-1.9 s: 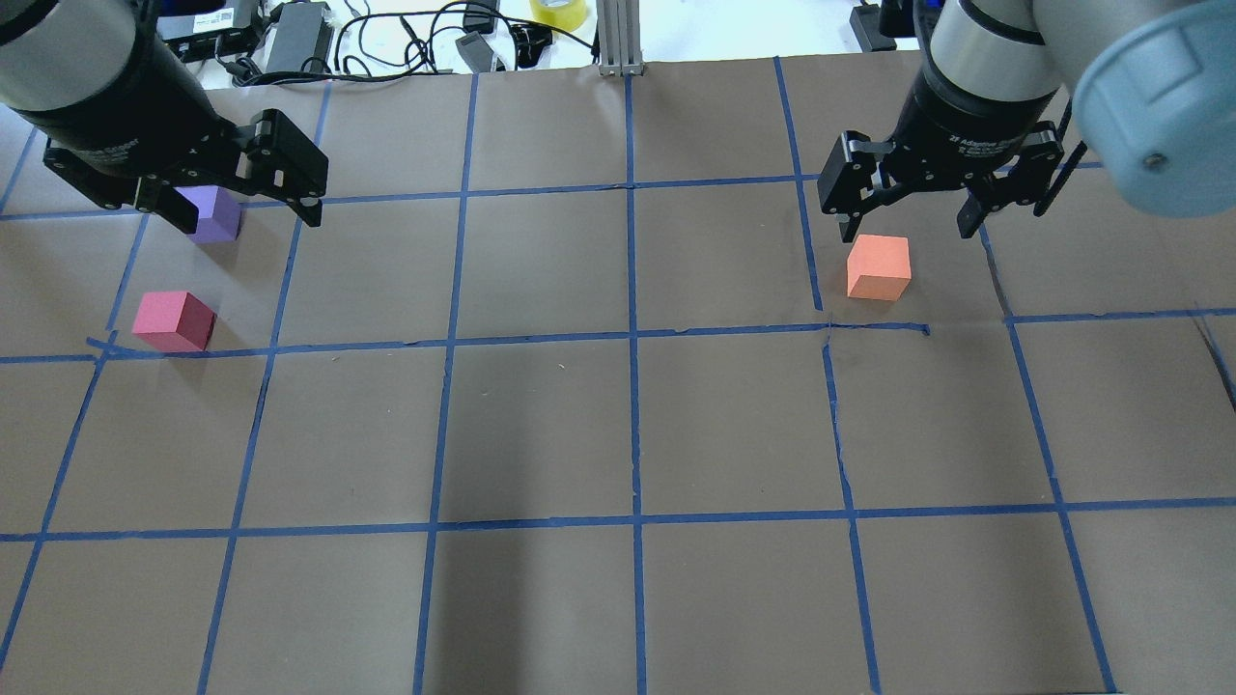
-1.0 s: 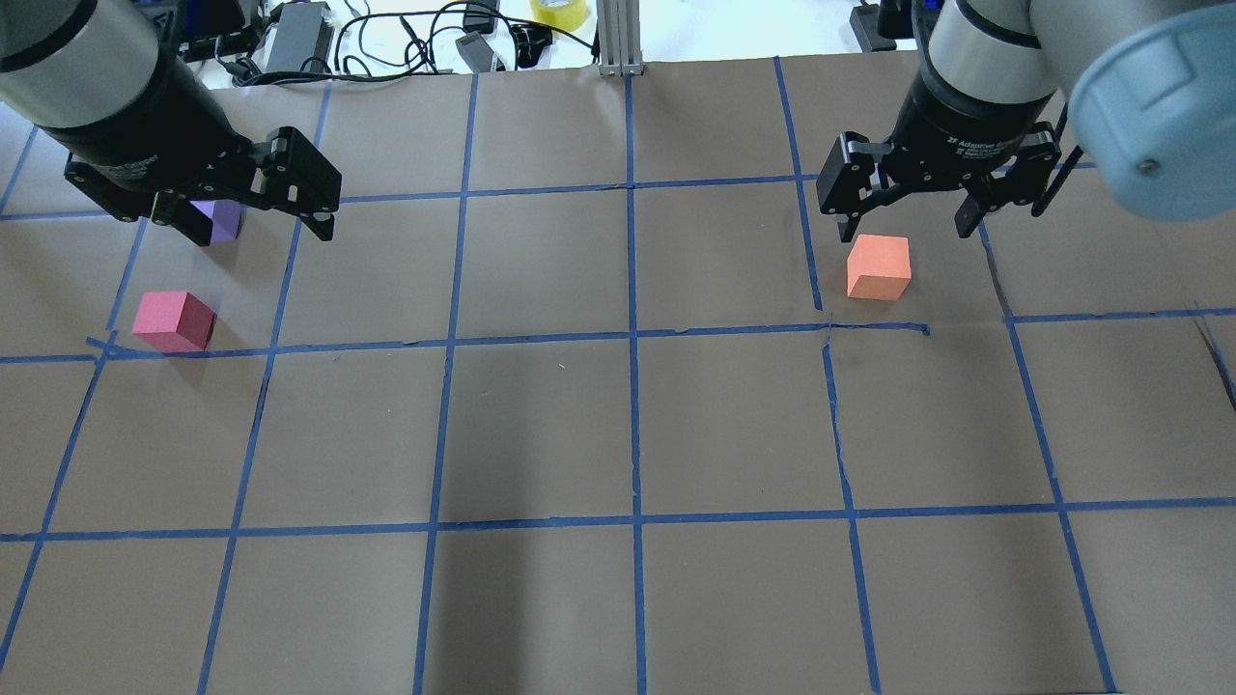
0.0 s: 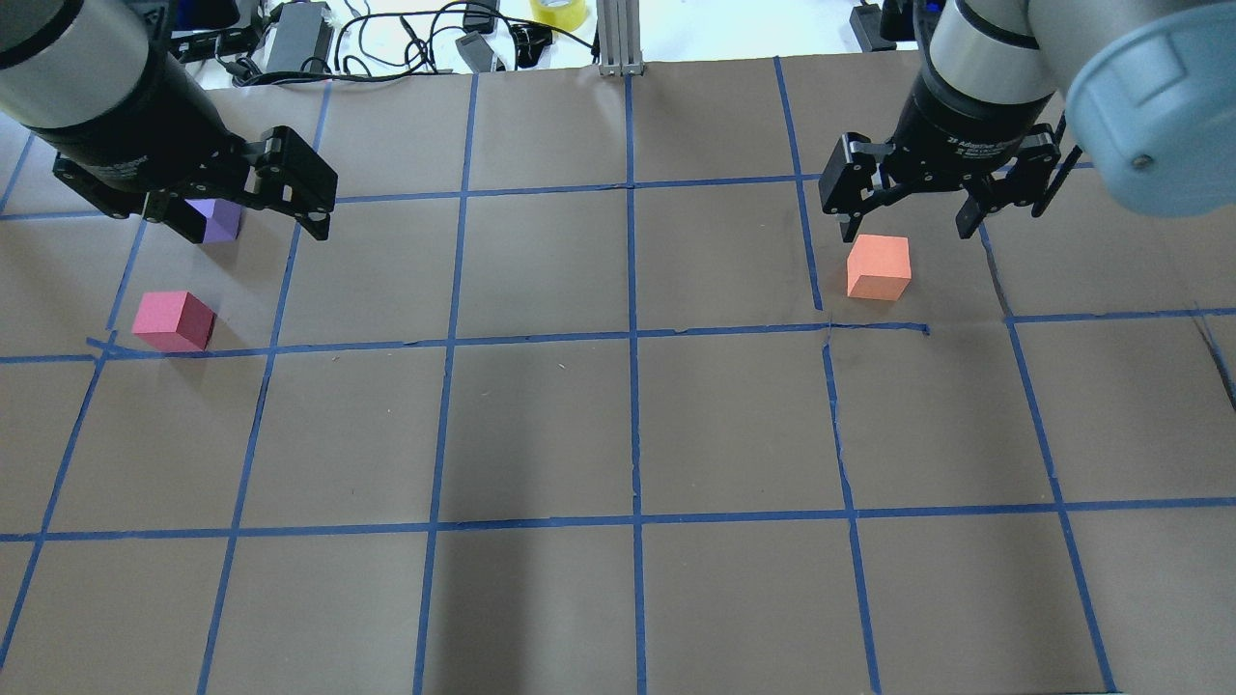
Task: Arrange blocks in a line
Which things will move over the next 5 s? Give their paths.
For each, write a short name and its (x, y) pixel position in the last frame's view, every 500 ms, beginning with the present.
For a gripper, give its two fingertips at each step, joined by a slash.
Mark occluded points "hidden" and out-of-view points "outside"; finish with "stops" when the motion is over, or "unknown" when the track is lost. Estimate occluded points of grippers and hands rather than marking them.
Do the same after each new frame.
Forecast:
orange block: (879, 268) (879, 268) (879, 268) (879, 268) (879, 268) (879, 268) (879, 268) (879, 268) (877, 265) (841, 248) (757, 218)
robot's left gripper: (208, 233)/(321, 229) (192, 236)/(308, 233) (185, 242)/(303, 241) (183, 247)/(302, 247) stops
robot's right gripper: (850, 232)/(957, 230) (865, 228)/(971, 228) (874, 233)/(975, 234) (865, 218)/(958, 218) (847, 212)/(929, 213) (861, 228)/(936, 231) (854, 240)/(924, 244) (848, 257)/(916, 260) (850, 269)/(907, 273) (840, 244)/(885, 248) (746, 214)/(792, 215)

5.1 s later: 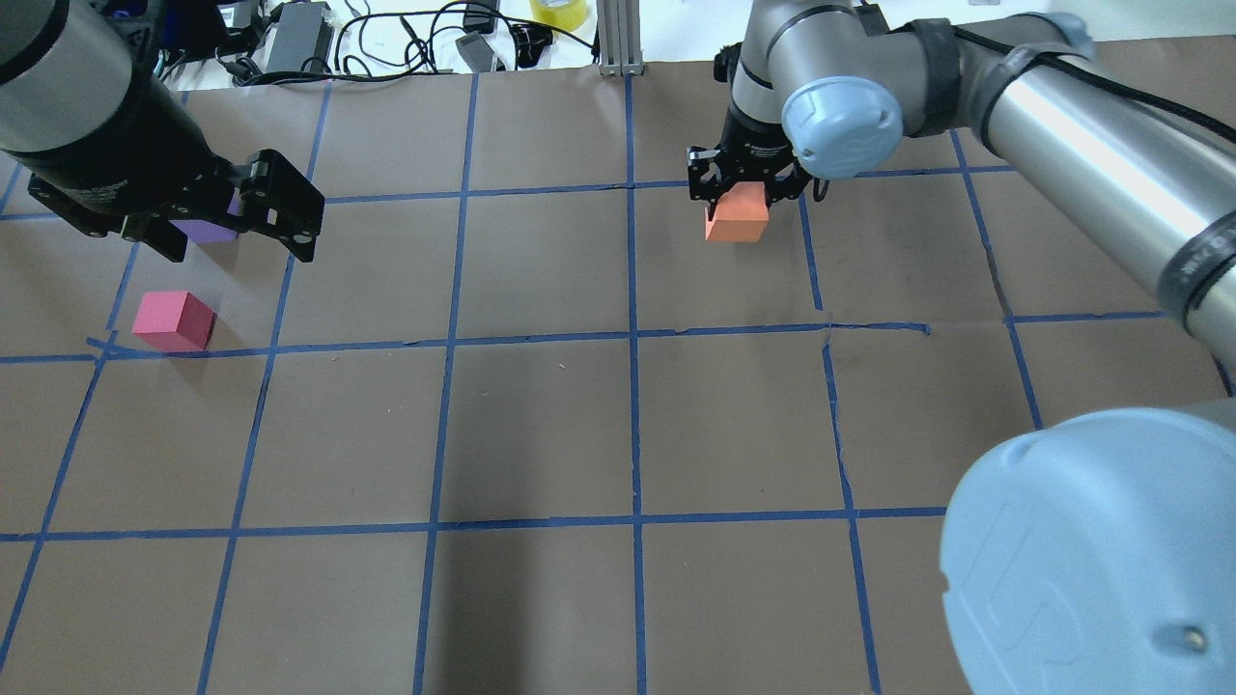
orange block: (736, 210) (652, 233) (611, 251) (599, 257) stops
robot's left gripper: (189, 252)/(307, 250) (189, 252)/(307, 250) (188, 253)/(306, 252) (184, 254)/(303, 253) (184, 254)/(303, 253) (186, 254)/(304, 253) (210, 251)/(325, 250) (349, 208)/(447, 201) (493, 218)/(573, 209) (548, 247)/(619, 240) (565, 241)/(632, 239)
robot's right gripper: (716, 214)/(762, 214) (627, 238)/(669, 238) (594, 255)/(635, 254) (580, 263)/(621, 262) (562, 239)/(628, 238) (609, 186)/(685, 188) (744, 156)/(827, 149) (883, 172)/(977, 163) (891, 174)/(992, 172) (854, 173)/(956, 175) (856, 172)/(958, 172)

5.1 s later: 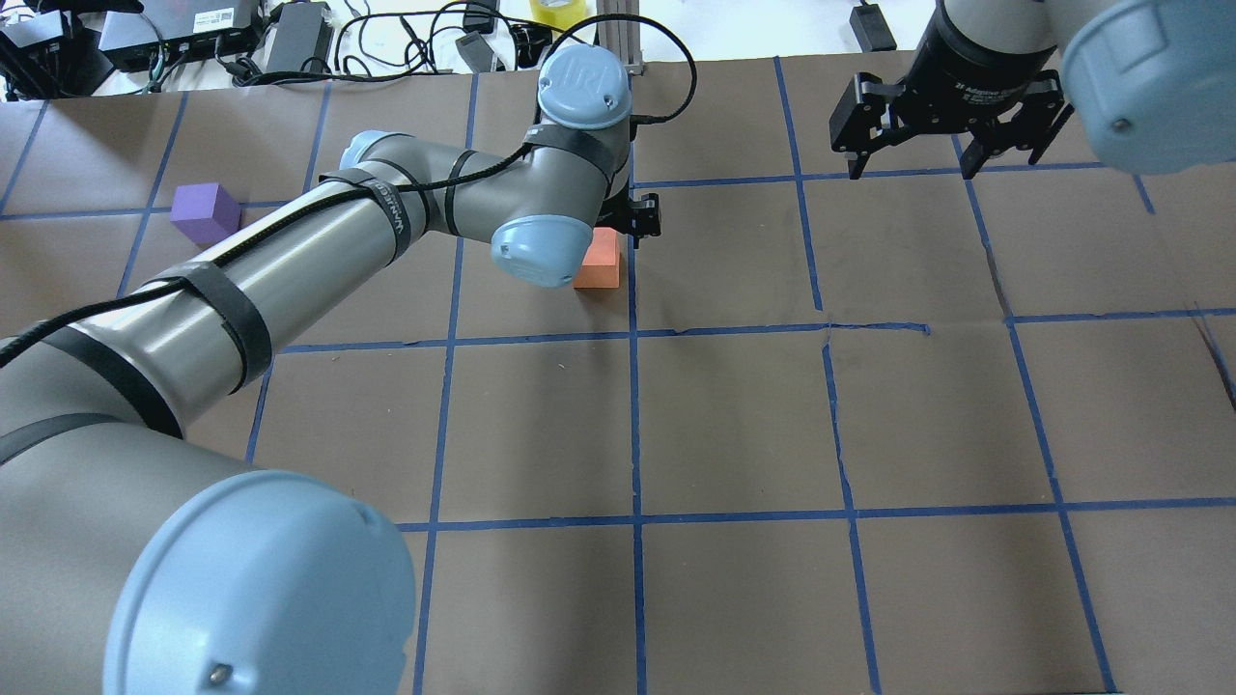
orange block: (595, 257) (595, 257) (595, 257) (593, 257) (586, 249) (523, 228) (352, 211) (222, 223) (129, 250) (146, 244) (163, 241)
robot's left gripper: (567, 238)/(634, 239) (563, 236)/(628, 243) (558, 243)/(622, 251) (558, 255)/(618, 261) (568, 257)/(608, 259) (520, 231)/(560, 232) (349, 209)/(391, 204) (170, 234)/(213, 228) (115, 257)/(156, 252) (136, 250)/(175, 247) (153, 247)/(190, 248)
robot's right gripper: (857, 170)/(960, 170) (860, 164)/(964, 164) (863, 159)/(967, 158) (863, 156)/(966, 158) (860, 149)/(961, 152) stops

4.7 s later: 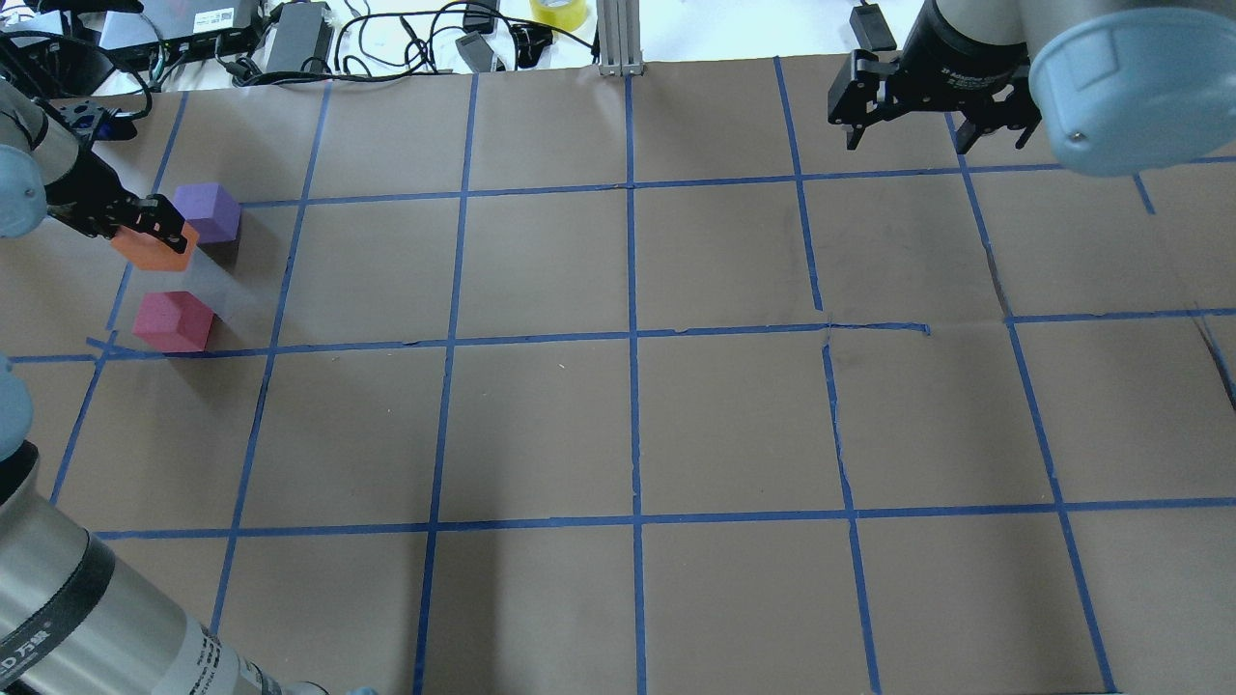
orange block: (154, 241) (168, 241) (174, 241) (174, 242) (174, 243) (180, 247) (188, 256) stops
robot's left gripper: (145, 247)/(183, 247) (163, 247)/(200, 248) (163, 249)/(202, 248) (163, 250)/(203, 247) (164, 249)/(202, 249) (168, 252)/(206, 252) (176, 260)/(213, 260) (181, 270)/(218, 270) (157, 262)/(217, 265) (161, 239)/(224, 240) (122, 225)/(196, 220)
robot's right gripper: (856, 140)/(956, 144) (856, 140)/(955, 145) (856, 139)/(957, 143) (858, 136)/(959, 140) (859, 136)/(960, 141) (859, 135)/(960, 139) (863, 127)/(965, 131) (871, 129)/(973, 131) stops

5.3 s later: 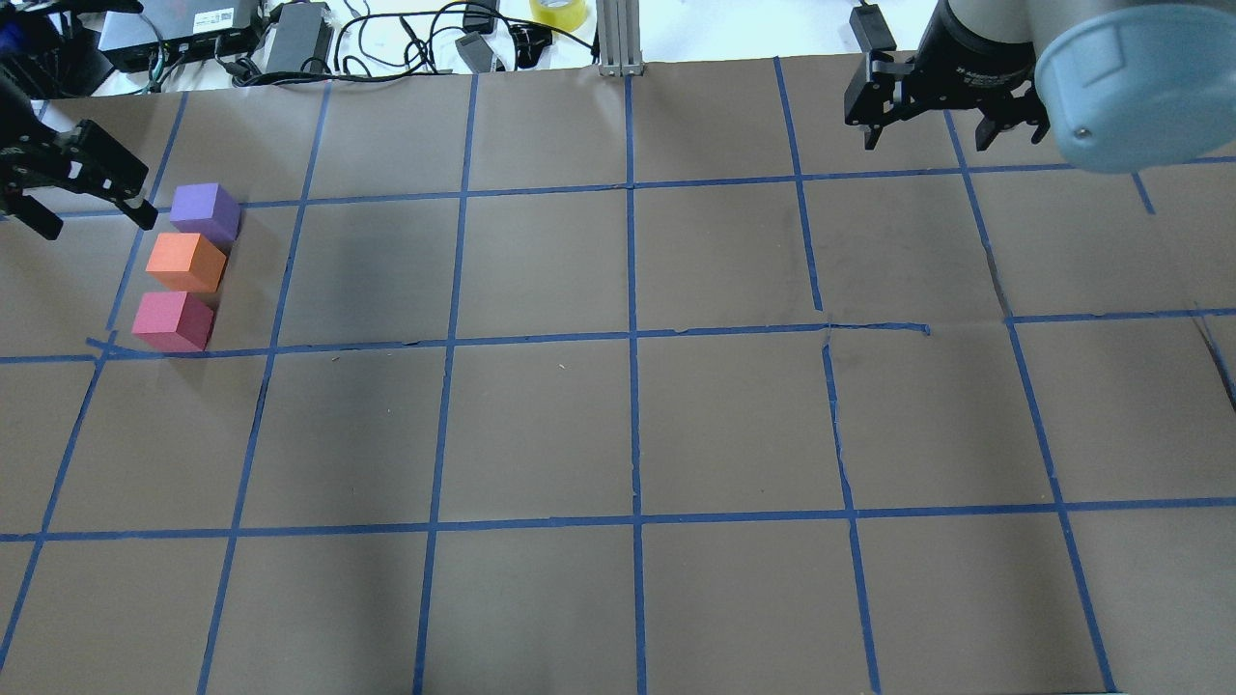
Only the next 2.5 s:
robot's left gripper: (67, 232)/(155, 222) (97, 216)/(206, 200) (277, 196)/(387, 180) (339, 223)/(446, 217) (302, 221)/(409, 213) (281, 228)/(390, 219)
robot's right gripper: (874, 139)/(976, 141) (870, 153)/(971, 154) (869, 179)/(971, 177) (862, 206)/(967, 208) (876, 223)/(989, 226) (877, 228)/(989, 235)

